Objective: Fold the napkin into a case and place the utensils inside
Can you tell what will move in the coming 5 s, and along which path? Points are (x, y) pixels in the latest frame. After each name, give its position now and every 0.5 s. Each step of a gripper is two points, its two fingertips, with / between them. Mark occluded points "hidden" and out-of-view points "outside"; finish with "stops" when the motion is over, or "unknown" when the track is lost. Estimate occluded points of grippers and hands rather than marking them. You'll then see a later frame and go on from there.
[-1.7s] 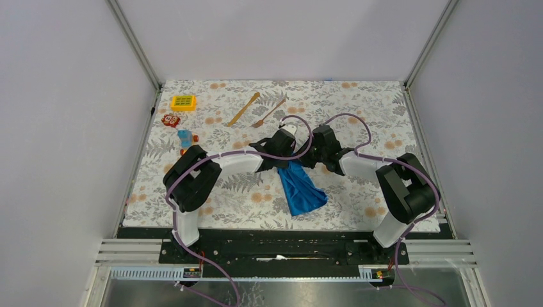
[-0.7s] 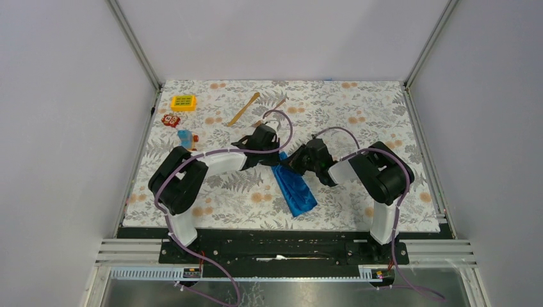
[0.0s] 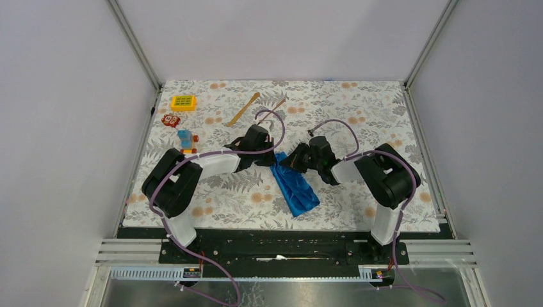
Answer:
blue napkin: (294, 186) (293, 186) (291, 186) (290, 187) (287, 188) stops
robot's left gripper: (276, 161)/(276, 161) (276, 162)/(276, 162) (271, 164)/(271, 164) (272, 161)/(272, 161) (270, 162)/(270, 162) (260, 165)/(270, 163) (245, 174)/(251, 171) (254, 172)/(258, 170) (254, 172)/(257, 170) (254, 172)/(257, 170) (247, 177)/(254, 172)
robot's right gripper: (280, 163)/(280, 163) (273, 165)/(273, 165) (275, 163)/(279, 165) (270, 167)/(270, 167) (264, 167)/(267, 168) (262, 168)/(263, 168) (262, 168)/(264, 169) (259, 168)/(261, 169) (266, 165)/(270, 166) (260, 168)/(261, 169) (261, 168)/(263, 169)

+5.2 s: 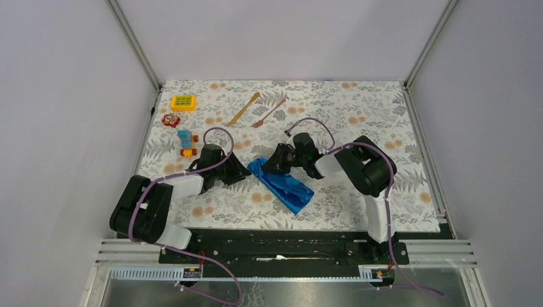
robot's left gripper: (245, 177)/(251, 173) (249, 172)/(254, 168) (247, 171)/(253, 168) (255, 167)/(260, 164) (254, 165)/(261, 162) (263, 188)/(270, 185) (268, 197)/(274, 193) (270, 198)/(276, 193) (273, 197)/(278, 193) (277, 198)/(278, 196) (279, 199)/(279, 198)
robot's right gripper: (261, 168)/(263, 169) (258, 167)/(258, 167) (258, 168)/(259, 169) (257, 169)/(257, 169) (264, 166)/(269, 168) (287, 179)/(303, 173) (290, 194)/(303, 182) (288, 199)/(299, 187) (290, 197)/(298, 186) (294, 191)/(294, 191) (285, 196)/(285, 196)

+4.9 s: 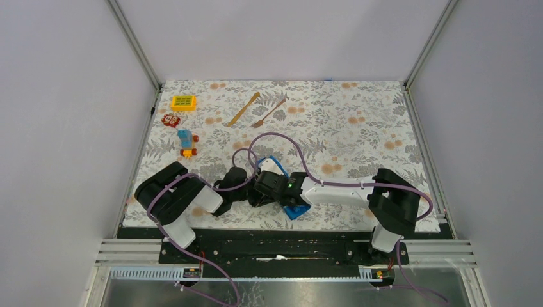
blue napkin: (284, 187) (282, 188) (280, 188) (281, 188) (280, 188) (279, 188) (278, 188) (272, 190) (261, 194) (260, 196) (274, 193)
robot's left gripper: (279, 198)/(279, 198) (279, 199)/(279, 199) (266, 194)/(267, 193) (276, 169)/(276, 169) (270, 175)/(270, 175) (268, 175)/(268, 175) (267, 175)/(267, 175) (267, 175)/(267, 175) (257, 169)/(261, 166) (230, 143)/(238, 138) (247, 159)/(254, 154)
robot's right gripper: (286, 195)/(286, 195) (285, 201)/(285, 201) (281, 199)/(281, 199) (280, 199)/(280, 199) (269, 197)/(281, 194) (270, 203)/(278, 201) (264, 193)/(280, 183) (267, 201)/(278, 191) (272, 195)/(272, 195) (261, 198)/(261, 198) (284, 187)/(289, 191)

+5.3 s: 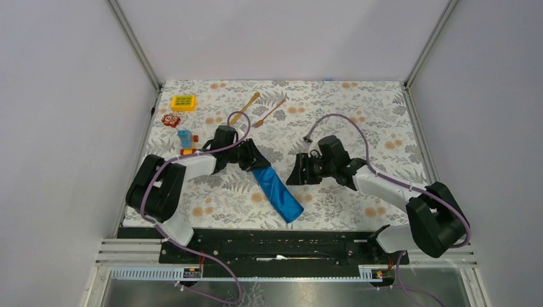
blue napkin: (277, 193) (278, 187) (277, 184) (270, 186) (260, 188) (251, 191) stops
robot's left gripper: (267, 166)/(270, 164) (266, 164)/(269, 162) (264, 156)/(269, 154) (249, 178)/(256, 175) (238, 192)/(246, 187) (253, 196)/(258, 193) (252, 211)/(257, 209) (248, 188)/(263, 183) (246, 121)/(265, 114) (253, 129)/(260, 118) (257, 120)/(257, 120)
robot's right gripper: (286, 183)/(295, 183) (297, 207)/(302, 206) (281, 203)/(289, 202) (290, 196)/(302, 197) (254, 173)/(266, 172) (262, 180)/(275, 181) (257, 177)/(259, 178) (263, 176)/(275, 178) (290, 182)/(306, 182) (293, 181)/(308, 181) (295, 177)/(311, 177)

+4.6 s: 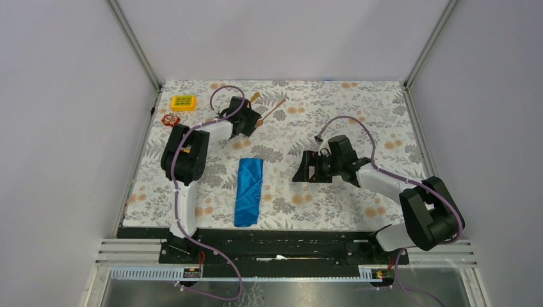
copper fork: (269, 113) (272, 111) (269, 127) (267, 140) (268, 145) (267, 149) (259, 150) (256, 164) (253, 164) (250, 169) (253, 177)
robot's left gripper: (254, 127)/(259, 117) (256, 118)/(256, 118) (249, 106)/(249, 106) (247, 132)/(247, 132) (248, 138)/(248, 138) (224, 134)/(237, 135) (234, 188)/(238, 186) (249, 214)/(252, 213) (248, 219)/(251, 218) (250, 218)/(253, 217) (244, 215)/(252, 211)
robot's right gripper: (293, 179)/(309, 180) (297, 174)/(314, 173) (290, 130)/(306, 122) (264, 151)/(269, 138) (258, 147)/(260, 142) (262, 140)/(262, 140) (260, 133)/(260, 133) (256, 145)/(256, 145) (254, 145)/(254, 145) (251, 162)/(251, 162) (253, 168)/(253, 168)

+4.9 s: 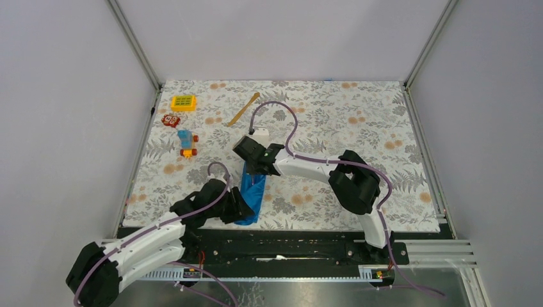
gold knife: (243, 109) (243, 109) (243, 109) (243, 109) (243, 109) (243, 109) (243, 109) (243, 109) (243, 109) (234, 132) (231, 162)
robot's left gripper: (245, 216)/(253, 212) (248, 220)/(252, 218) (250, 224)/(253, 222) (251, 223)/(254, 221) (247, 222)/(253, 219) (246, 177)/(262, 173) (232, 121)/(252, 119) (232, 108)/(248, 110) (235, 112)/(241, 113) (232, 136)/(236, 136) (223, 171)/(235, 171)
robot's right gripper: (253, 169)/(253, 169) (253, 168)/(253, 168) (256, 175)/(256, 175) (259, 177)/(259, 177) (258, 175)/(264, 176) (275, 163)/(297, 157) (291, 185)/(311, 178) stops

